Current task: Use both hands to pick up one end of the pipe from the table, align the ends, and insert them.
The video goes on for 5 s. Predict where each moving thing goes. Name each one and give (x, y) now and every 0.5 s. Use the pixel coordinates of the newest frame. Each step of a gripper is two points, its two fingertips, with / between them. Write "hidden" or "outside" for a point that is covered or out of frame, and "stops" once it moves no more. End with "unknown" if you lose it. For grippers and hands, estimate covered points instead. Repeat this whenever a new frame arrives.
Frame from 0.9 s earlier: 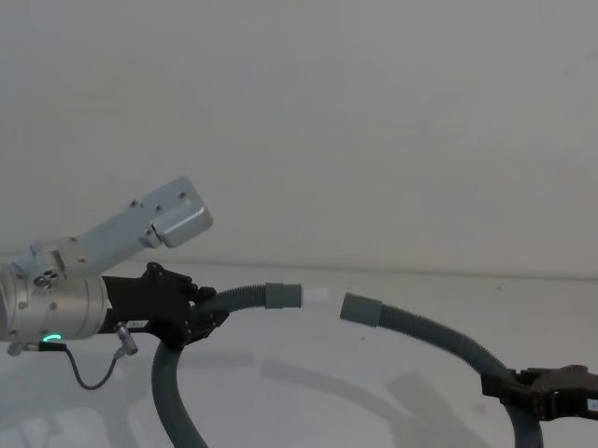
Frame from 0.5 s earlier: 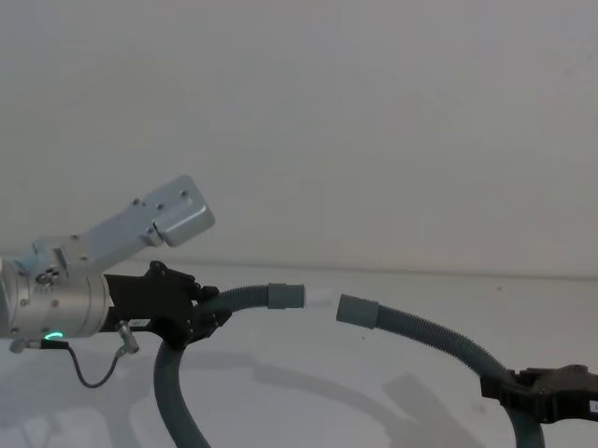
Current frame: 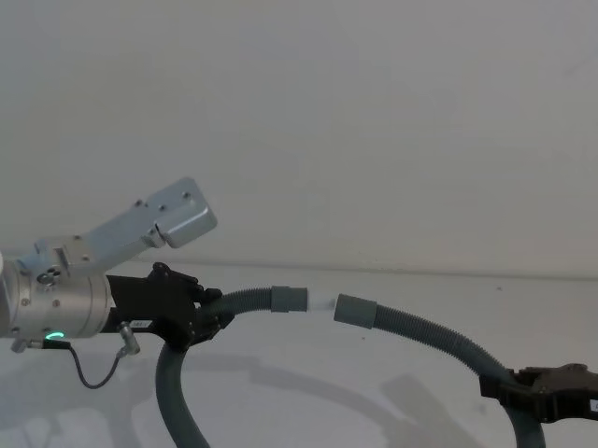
robot's left gripper: (221, 299)/(230, 317) (216, 303)/(224, 321) (211, 305)/(219, 323) (212, 304)/(220, 321) (213, 300)/(221, 318) (217, 298)/(224, 315) (220, 296)/(227, 314) (224, 295)/(231, 312) (227, 297)/(234, 314) (228, 299)/(235, 317) (229, 302)/(237, 319)
robot's right gripper: (482, 383)/(492, 377) (484, 382)/(494, 376) (485, 381)/(495, 374) (484, 378)/(494, 372) (483, 377)/(493, 370) (482, 376)/(492, 369) (480, 378)/(491, 371) (479, 378)/(490, 371) (479, 376)/(489, 370) (478, 373)/(488, 368) (478, 368)/(489, 363)

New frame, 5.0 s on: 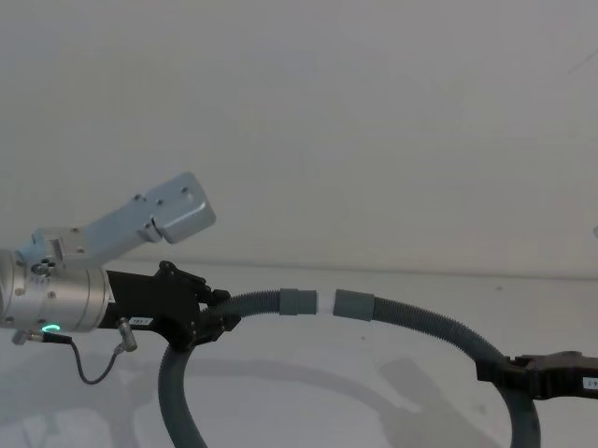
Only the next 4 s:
grey corrugated hose: (345, 362) (349, 361) (357, 361) (367, 356) (372, 353) (374, 351) stops
robot's left gripper: (229, 302)/(237, 319) (234, 301)/(241, 319) (242, 299)/(249, 317) (258, 294)/(264, 311) (268, 289)/(274, 307) (271, 288)/(277, 306) stops
robot's right gripper: (478, 368)/(489, 363) (482, 363)/(492, 357) (487, 366)/(497, 357) (491, 366)/(501, 357) stops

